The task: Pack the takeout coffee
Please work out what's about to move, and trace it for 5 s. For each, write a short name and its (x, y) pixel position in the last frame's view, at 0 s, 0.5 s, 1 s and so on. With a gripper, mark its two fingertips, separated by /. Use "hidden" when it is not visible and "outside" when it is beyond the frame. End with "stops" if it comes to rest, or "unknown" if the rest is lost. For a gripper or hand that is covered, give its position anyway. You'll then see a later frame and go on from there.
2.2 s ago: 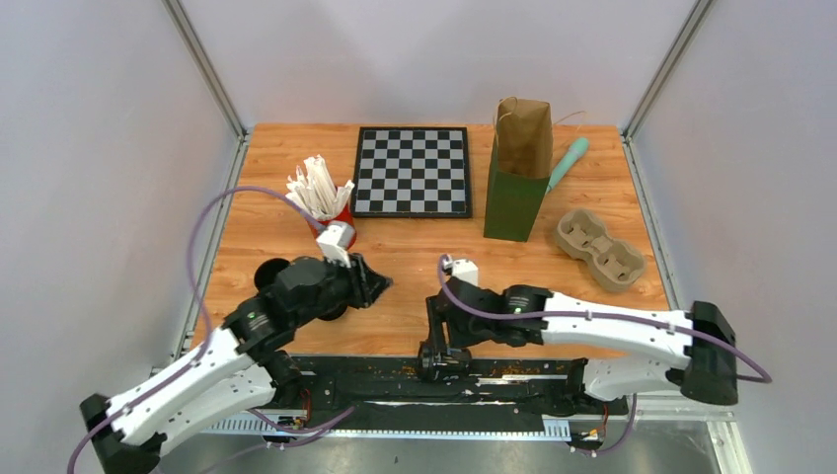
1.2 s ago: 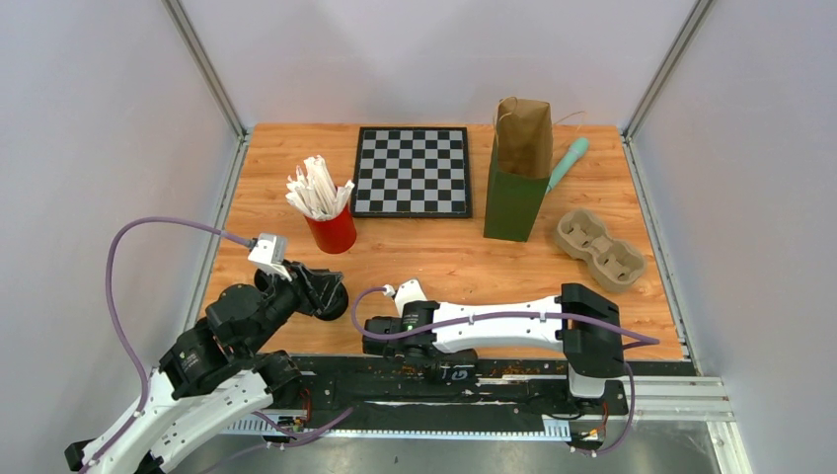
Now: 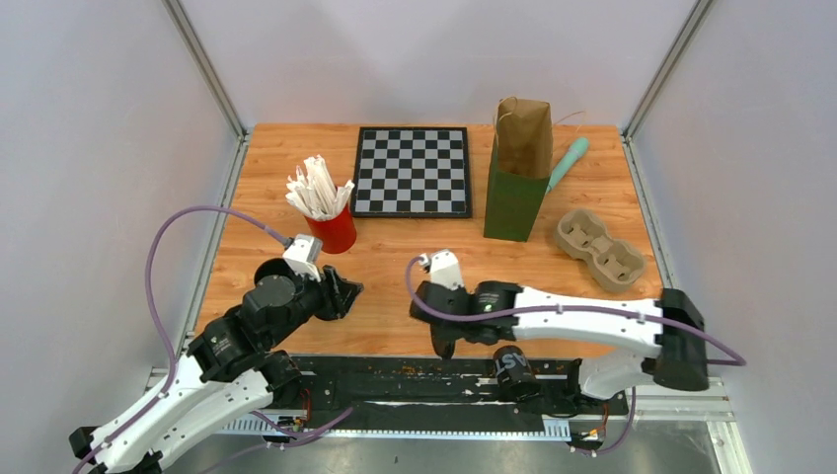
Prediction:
dark translucent coffee cup: (515, 373) (516, 373) (517, 373) (520, 367) (523, 362) (494, 328) (436, 294) (437, 316) (434, 313) (430, 310) (428, 308)
black plastic lid: hidden hidden (534, 251) (547, 254) (561, 257) (543, 268) (524, 276) (504, 285) (494, 289) (483, 293) (468, 292)
robot's left gripper: (348, 280)/(363, 284) (394, 303)/(408, 312) (467, 339)/(482, 363) (499, 364)/(513, 395) (506, 366)/(508, 370) (477, 315)/(477, 315) (416, 288)/(416, 288) (418, 312)/(418, 312) (412, 304)/(412, 304) (406, 297)/(416, 301) (395, 251)/(415, 255)
robot's right gripper: (440, 325)/(450, 321) (492, 261)/(501, 260) (540, 244)/(548, 243) (570, 243)/(576, 243) (572, 250)/(579, 250) (551, 259)/(559, 259) (531, 269)/(540, 268) (510, 278)/(518, 277) (497, 280)/(505, 278) (494, 280)/(503, 278) (467, 290)/(476, 287)

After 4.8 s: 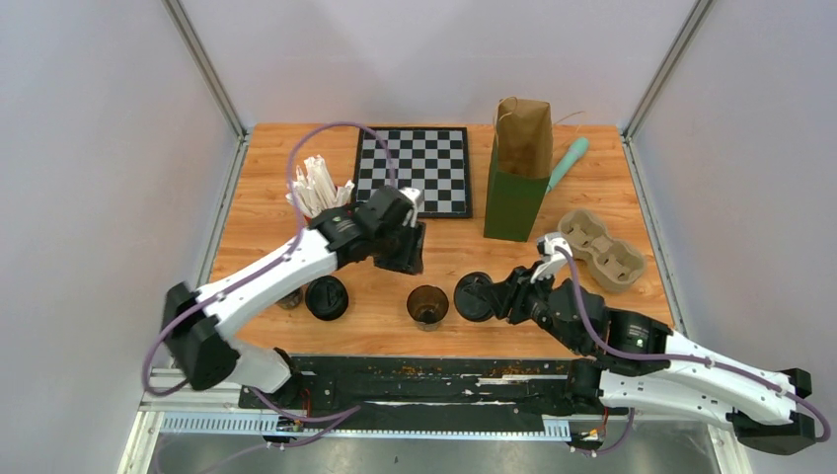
black plastic lid: (476, 296) (450, 285) (431, 289) (426, 296) (426, 300) stops
robot's left gripper: (404, 266)/(421, 269) (379, 264)/(401, 268) (381, 277)/(401, 280) (385, 286)/(402, 288) (392, 292)/(406, 293) (397, 292)/(409, 294) stops
robot's right gripper: (479, 289)/(489, 286) (451, 279)/(461, 276) (432, 274)/(441, 271) (428, 285)/(438, 283) (431, 287)/(440, 284) (432, 288)/(442, 286) (437, 292)/(447, 289) (438, 291)/(449, 289) (439, 289)/(453, 285) (437, 291)/(453, 286) (430, 290)/(439, 287)

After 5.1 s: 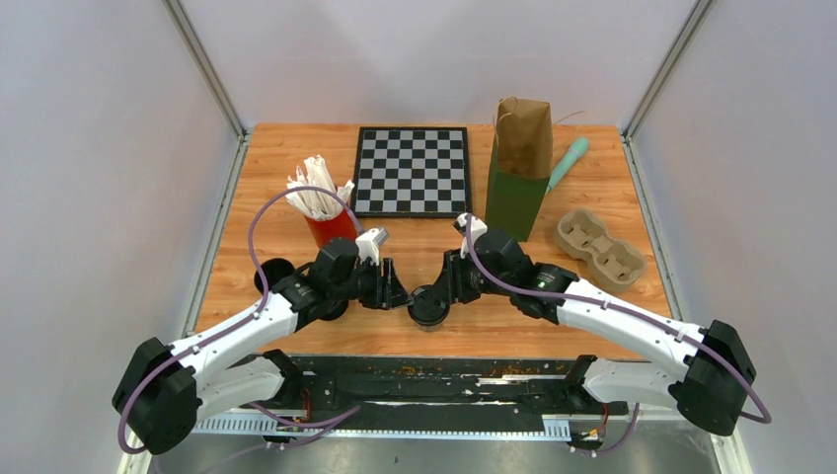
robot's left gripper: (401, 297)/(412, 299) (402, 298)/(414, 300) (408, 297)/(421, 299) (413, 295)/(421, 296) (413, 295)/(421, 296) (413, 295)/(420, 296) (411, 296)/(418, 297) (410, 304)/(418, 303) (413, 304)/(420, 303) stops
robot's right gripper: (430, 291)/(439, 288) (431, 291)/(449, 284) (431, 296)/(452, 288) (435, 297)/(453, 290) (439, 295)/(450, 291) (441, 298)/(446, 296) (437, 296)/(443, 294) (427, 289)/(435, 284) (435, 294)/(457, 285) (440, 320)/(462, 320) (433, 326)/(451, 328)

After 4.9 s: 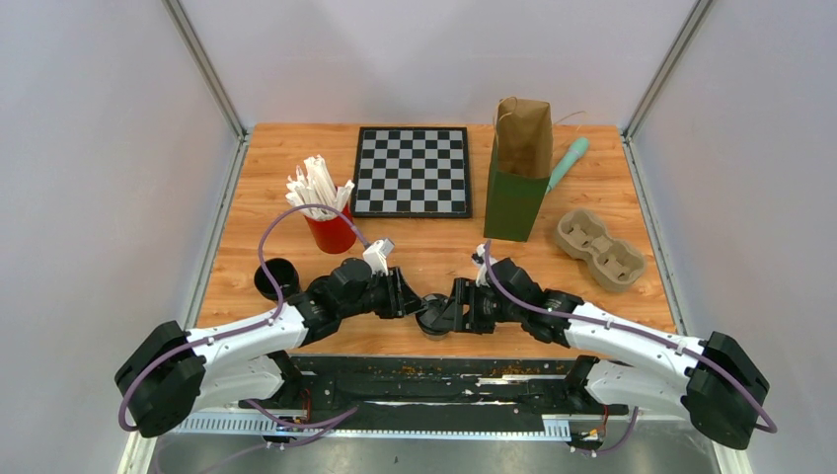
robot's right gripper: (433, 326)/(452, 328) (434, 327)/(446, 329) (434, 326)/(444, 327) (435, 324)/(449, 325) (436, 318)/(455, 321) (434, 315)/(447, 318) (437, 317)/(446, 319) (441, 312)/(453, 314) (451, 292)/(457, 291) (434, 298)/(438, 297) (433, 299)/(437, 298)

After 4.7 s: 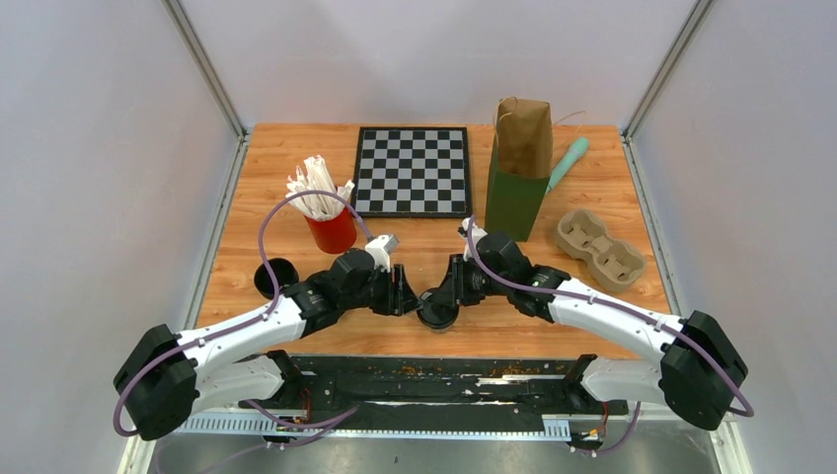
dark translucent coffee cup: (438, 310) (440, 311) (442, 312) (445, 312) (447, 310) (450, 309) (450, 309) (450, 309) (450, 309) (456, 307) (475, 299)
black plastic lid: (438, 308) (440, 309) (442, 310) (445, 309) (447, 307) (450, 306) (450, 306) (450, 306) (450, 306) (456, 304) (476, 295)
robot's left gripper: (409, 301)/(421, 303) (415, 303)/(423, 305) (417, 316)/(432, 316) (426, 319)/(438, 318) (431, 317)/(440, 316) (413, 293)/(433, 295) (367, 259)/(400, 268) (336, 270)/(371, 281) stops
robot's right gripper: (432, 299)/(436, 298) (434, 299)/(438, 298) (435, 300)/(440, 299) (436, 300)/(440, 299) (437, 299)/(441, 298) (442, 295)/(450, 293) (438, 289)/(470, 281) (434, 303)/(470, 288) stops

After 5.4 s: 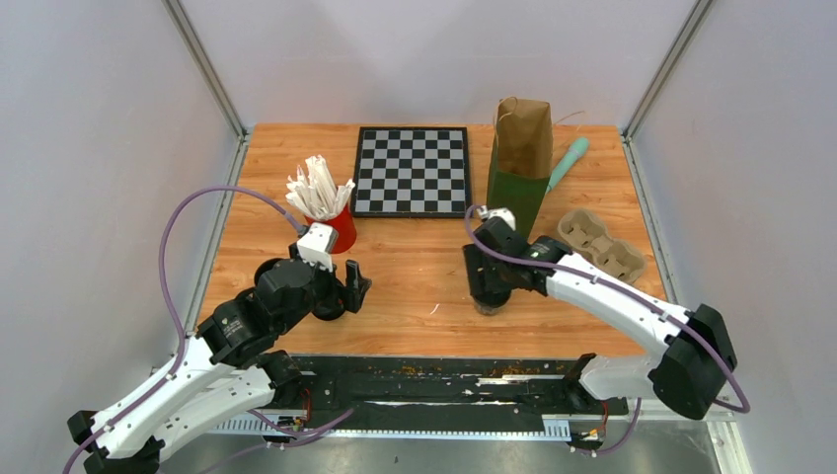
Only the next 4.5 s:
dark translucent coffee cup: (490, 293) (543, 284) (558, 285) (568, 286) stops
black plastic lid: (492, 288) (546, 278) (559, 279) (570, 281) stops
robot's left gripper: (335, 268)/(369, 280) (339, 271)/(373, 283) (339, 271)/(373, 284) (338, 271)/(372, 283) (332, 271)/(367, 281) (293, 270)/(332, 266) (251, 278)/(276, 263) (241, 290)/(251, 281) (249, 288)/(257, 281) (252, 285)/(255, 283)
robot's right gripper: (476, 285)/(510, 279) (536, 269)/(571, 276) (552, 266)/(587, 277) (551, 271)/(592, 283) (557, 263)/(599, 276) (529, 252)/(567, 260) (501, 266)/(537, 266) (499, 273)/(533, 273) stops

